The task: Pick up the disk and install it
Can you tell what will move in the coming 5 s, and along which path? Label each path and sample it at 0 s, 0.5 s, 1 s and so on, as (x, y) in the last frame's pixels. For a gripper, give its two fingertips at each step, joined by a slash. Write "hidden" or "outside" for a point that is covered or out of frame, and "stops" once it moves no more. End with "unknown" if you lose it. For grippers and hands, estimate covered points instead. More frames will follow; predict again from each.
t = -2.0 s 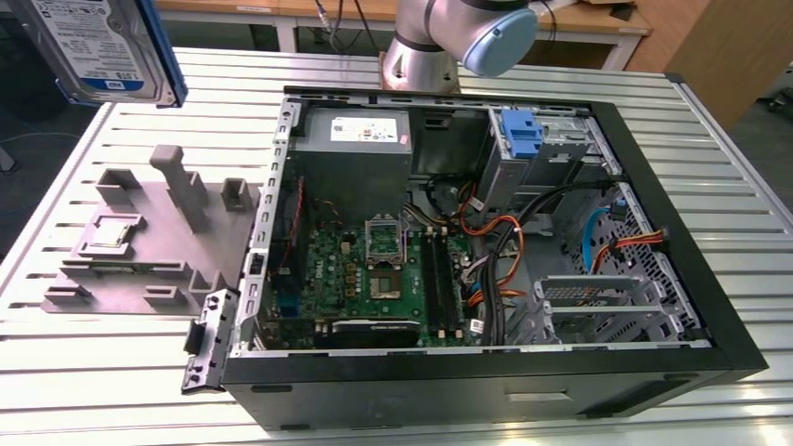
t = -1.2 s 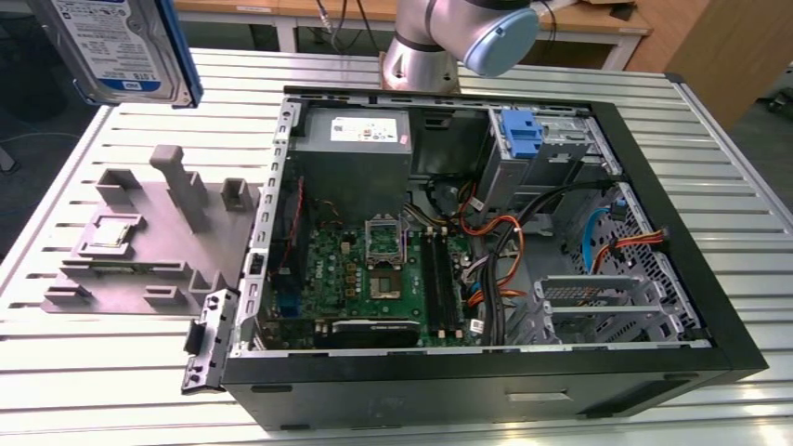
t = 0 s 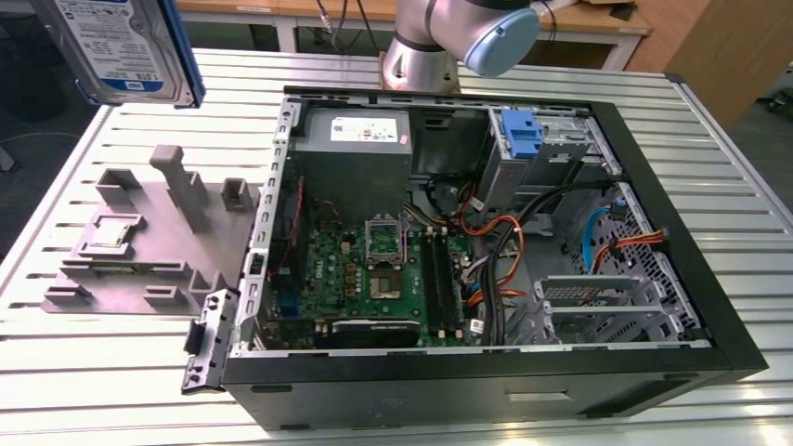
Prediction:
hard disk in blue caddy: (116, 28) (118, 28) (120, 28) (124, 29) (128, 30) (128, 32) (128, 32) (130, 32) (133, 32) stops
gripper: outside outside outside outside outside outside outside outside outside/(66, 0) stops

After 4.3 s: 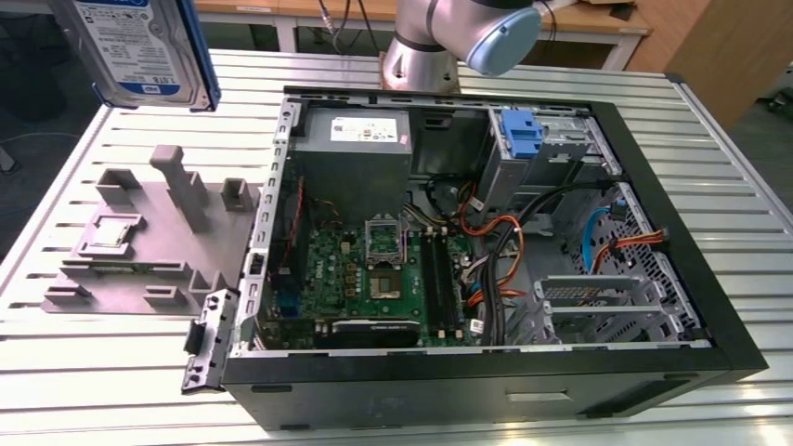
hard disk in blue caddy: (135, 32) (137, 33) (138, 33) (140, 33) (142, 34) (146, 34) (149, 35) (153, 35) (157, 36) (156, 40) (166, 43)
gripper: outside/(68, 0) outside/(69, 0) outside/(72, 0) outside/(74, 0) outside/(76, 1) outside/(77, 1) outside/(80, 1) outside/(90, 1) outside/(95, 3) outside/(91, 8) outside/(100, 13)

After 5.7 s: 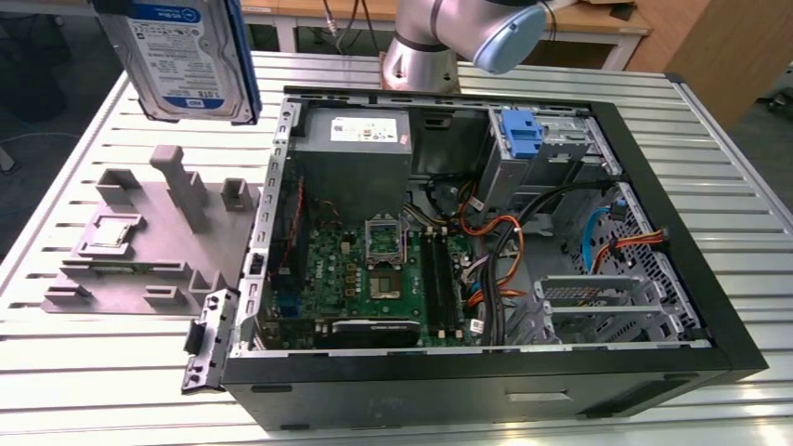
hard disk in blue caddy: (182, 47) (184, 51) (192, 52) (203, 52) (206, 52) (209, 52) (212, 52) (214, 52) stops
gripper: outside/(121, 16) (135, 4)/(122, 21) (146, 6)/(134, 22) (157, 6)/(146, 23) (163, 7)/(152, 23) (165, 7)/(154, 24) (166, 7)/(155, 24) (168, 7)/(157, 24) stops

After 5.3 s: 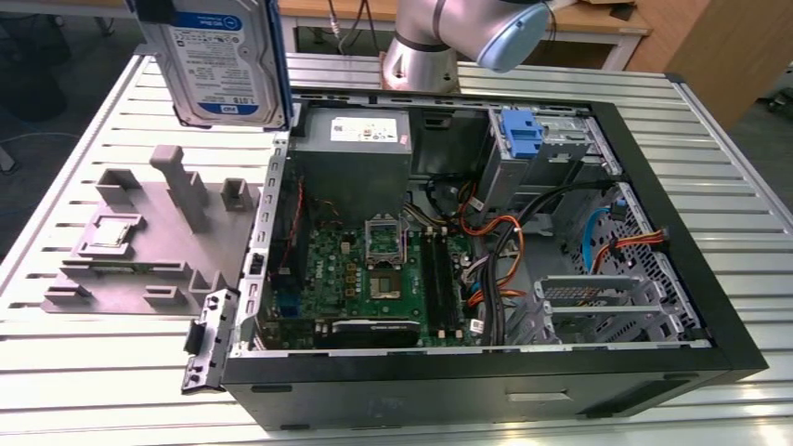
hard disk in blue caddy: (221, 52) (221, 52) (223, 52) (225, 52) (226, 52) (229, 52) (232, 52) (235, 53) (240, 53) (244, 53) (248, 55)
gripper: (174, 7)/(164, 24) (176, 7)/(165, 24) (177, 7)/(167, 24) (179, 8)/(168, 24) (181, 8)/(171, 24) (184, 8)/(174, 24) (187, 8)/(177, 25) (191, 8)/(181, 25) (194, 8)/(184, 25) (199, 8)/(189, 25) (206, 9)/(197, 25)

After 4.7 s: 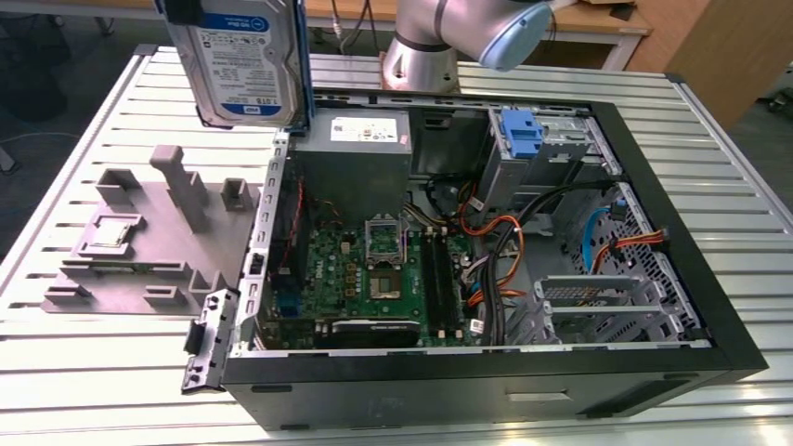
hard disk in blue caddy: (245, 53) (250, 56) (255, 59) (268, 63) (287, 66) (310, 67) (327, 68) (338, 71) (344, 77) (368, 79) (392, 80)
gripper: (201, 9)/(192, 25) (211, 9)/(202, 26) (213, 13)/(204, 30) (215, 20)/(206, 38) (243, 22)/(236, 40) (272, 24)/(266, 42) (294, 26)/(289, 43) (300, 29)/(296, 47) (306, 36)/(303, 54) (332, 40)/(329, 58) (357, 43)/(355, 61)

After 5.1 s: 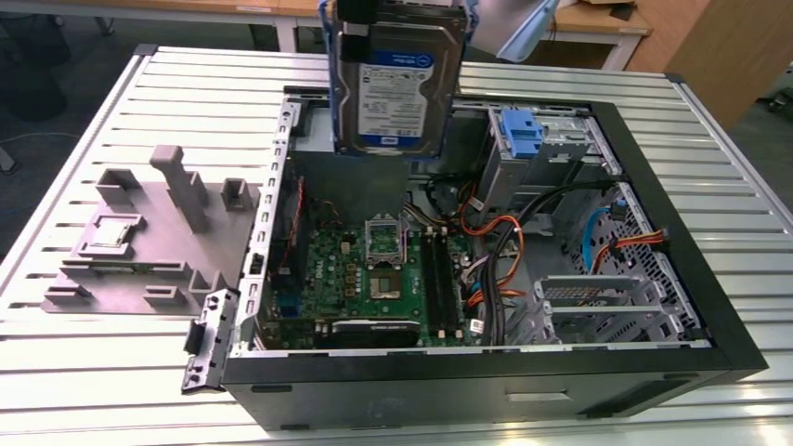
hard disk in blue caddy: (396, 81) (406, 81) (412, 82) (421, 82) (431, 85) (432, 85) (433, 86) (434, 88) (435, 92) (437, 96) (439, 101)
gripper: (361, 43)/(360, 61) (372, 44)/(371, 62) (372, 44)/(372, 62) (384, 46)/(383, 63) (393, 48)/(393, 66) (393, 48)/(393, 66) (393, 48)/(393, 66) (393, 49)/(393, 67) (394, 55)/(394, 73) (394, 61)/(395, 80) (401, 63)/(402, 82)

